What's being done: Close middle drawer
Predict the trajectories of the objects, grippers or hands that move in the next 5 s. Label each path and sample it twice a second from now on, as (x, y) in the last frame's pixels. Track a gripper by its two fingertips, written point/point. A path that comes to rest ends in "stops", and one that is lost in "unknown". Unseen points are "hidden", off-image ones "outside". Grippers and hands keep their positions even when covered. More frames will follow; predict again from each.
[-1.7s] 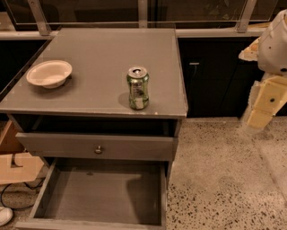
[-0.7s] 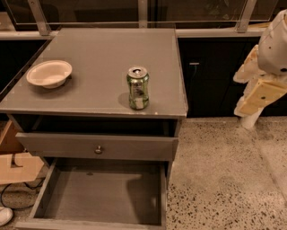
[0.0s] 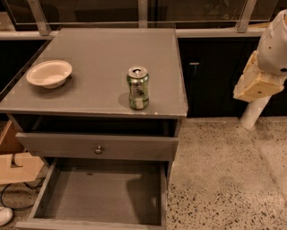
robot gripper with yellow fingers: (234, 93)/(235, 97) (234, 109)/(234, 114) (231, 134)/(231, 139) (229, 156)/(229, 160) (229, 164)/(229, 169) (224, 183)/(224, 188) (217, 200)/(217, 204) (216, 205)/(216, 210) outside outside outside

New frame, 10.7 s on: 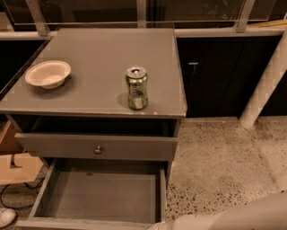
gray drawer with round knob: (99, 197) (99, 194) (100, 192) (100, 190) (101, 188) (102, 186) (101, 183) (103, 181) stops
robot gripper with yellow fingers: outside outside outside (119, 227)/(119, 228) (116, 223)/(116, 225) (113, 219)/(113, 222) (110, 215)/(109, 217) (108, 210)/(107, 212) (112, 209)/(112, 212) (125, 217)/(124, 219) (122, 218)/(121, 221)

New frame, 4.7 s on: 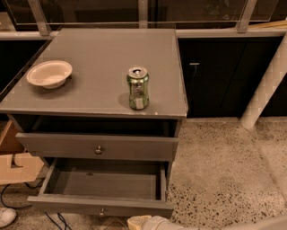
gray drawer with round knob: (103, 181) (103, 181) (103, 181) (103, 179) (104, 176) (105, 172) (106, 171) (106, 170) (106, 168) (107, 166) (108, 164)
robot gripper with yellow fingers: (129, 219)/(128, 222) (118, 218)/(117, 220) (113, 214)/(112, 217) (109, 210)/(109, 213) (105, 205)/(104, 208) (104, 202)/(103, 205) (109, 201)/(108, 204) (116, 196)/(116, 199) (118, 192)/(117, 195) (113, 191)/(112, 193) (109, 188)/(108, 191)

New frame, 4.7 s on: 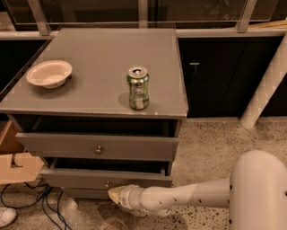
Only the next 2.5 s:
robot gripper with yellow fingers: (109, 190)/(109, 193) (109, 187)/(108, 189) (109, 184)/(108, 187) (107, 182)/(107, 185) (109, 184)/(108, 186) (110, 186)/(110, 188)

